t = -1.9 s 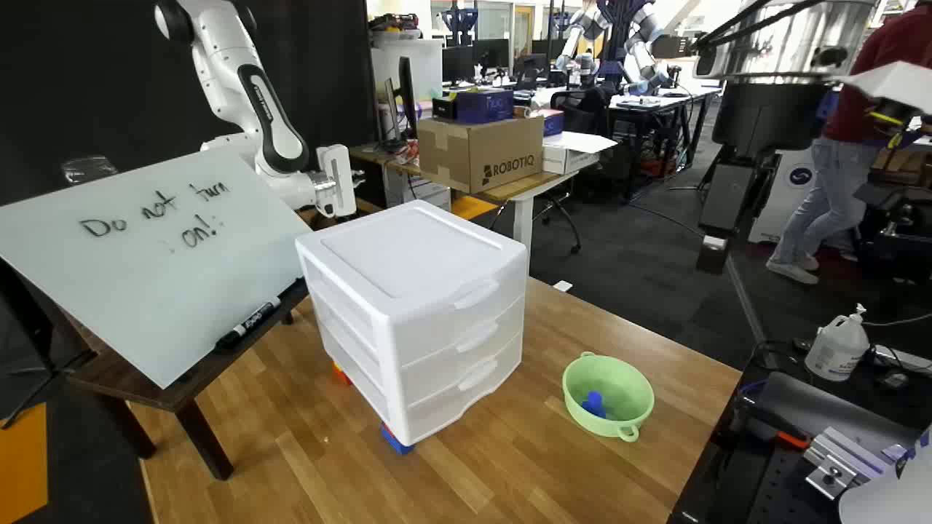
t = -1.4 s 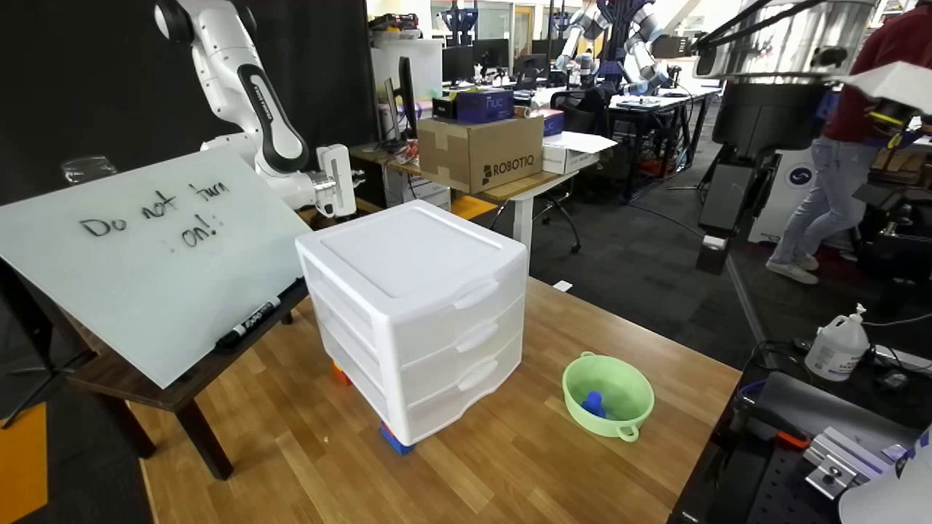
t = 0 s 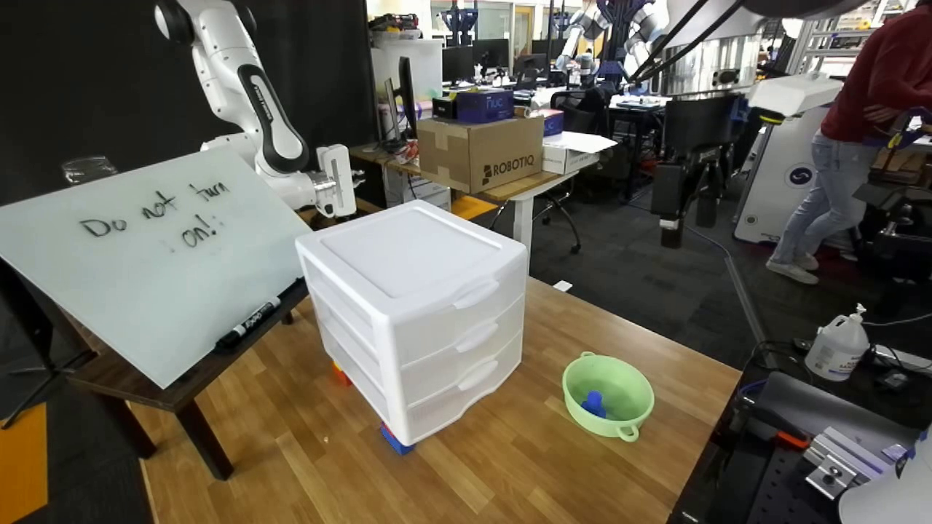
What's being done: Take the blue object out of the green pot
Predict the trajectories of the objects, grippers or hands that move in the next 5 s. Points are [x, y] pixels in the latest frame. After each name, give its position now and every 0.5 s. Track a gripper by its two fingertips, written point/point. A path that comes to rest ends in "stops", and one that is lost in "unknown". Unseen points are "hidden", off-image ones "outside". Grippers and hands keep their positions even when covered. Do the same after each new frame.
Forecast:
gripper: [701, 225]/[671, 244] [702, 223]/[672, 243] [701, 226]/[674, 246] [689, 240]/[665, 262] [683, 263]/[659, 284] [681, 260]/[657, 281] [646, 256]/[630, 281] [645, 264]/[632, 289] [645, 263]/[631, 289] [625, 260]/[611, 285] [604, 299]/[589, 321]

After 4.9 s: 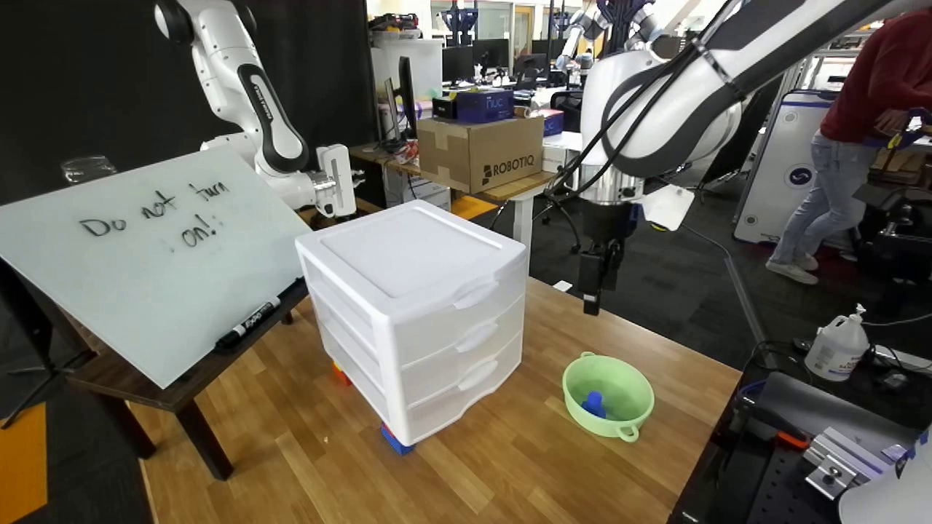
gripper: [606, 288]/[592, 311] [606, 323]/[591, 344] [625, 343]/[609, 362] [635, 348]/[618, 368] [636, 350]/[619, 371] [632, 350]/[616, 372] [627, 360]/[607, 383] [619, 371]/[597, 395] [614, 368]/[592, 392] [613, 367]/[591, 392] [613, 380]/[593, 407]

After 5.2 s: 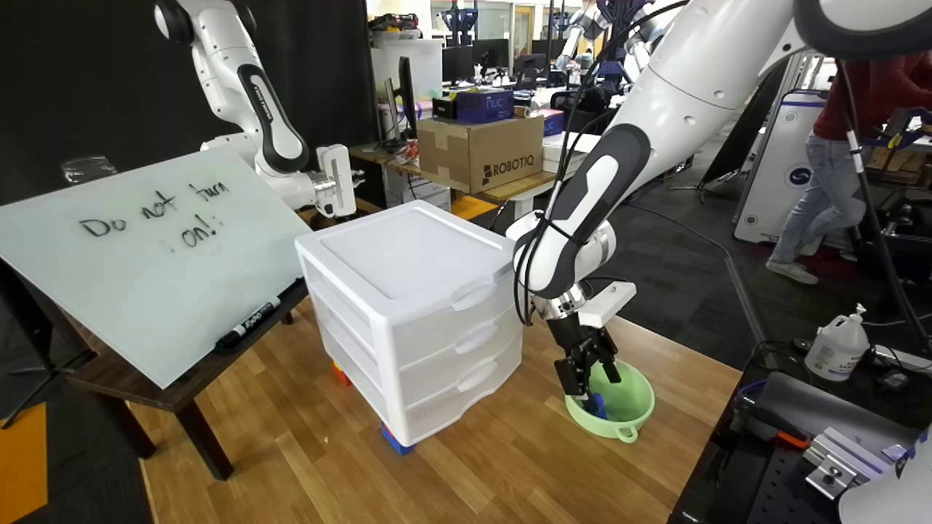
blue plastic peg toy: [593, 405] [595, 404] [599, 403] [600, 396] [608, 393] [611, 412] [615, 435] [617, 456] [612, 461] [607, 466] [604, 469]
gripper: [614, 382]/[594, 408] [613, 389]/[599, 408] [610, 395]/[604, 403] [610, 388]/[605, 396] [621, 380]/[615, 388] [632, 407]/[629, 419] [638, 415]/[637, 430] [626, 438]/[629, 453] [614, 443]/[618, 458] [613, 436]/[618, 458] [608, 419]/[620, 468]

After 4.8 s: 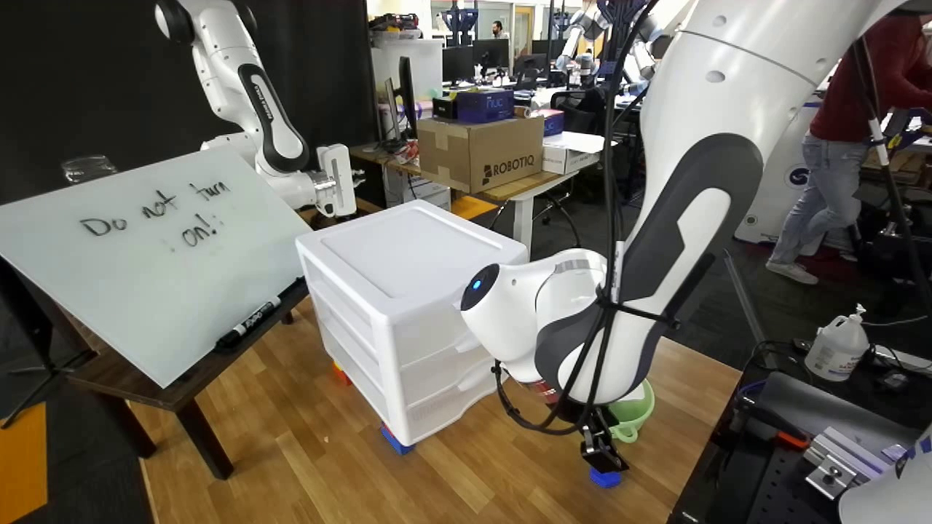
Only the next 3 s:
gripper: [610, 425]/[620, 464] [608, 418]/[622, 471] [608, 421]/[626, 476] [616, 402]/[639, 459] [643, 385]/[661, 436] [626, 341]/[623, 378] [636, 334]/[623, 362]

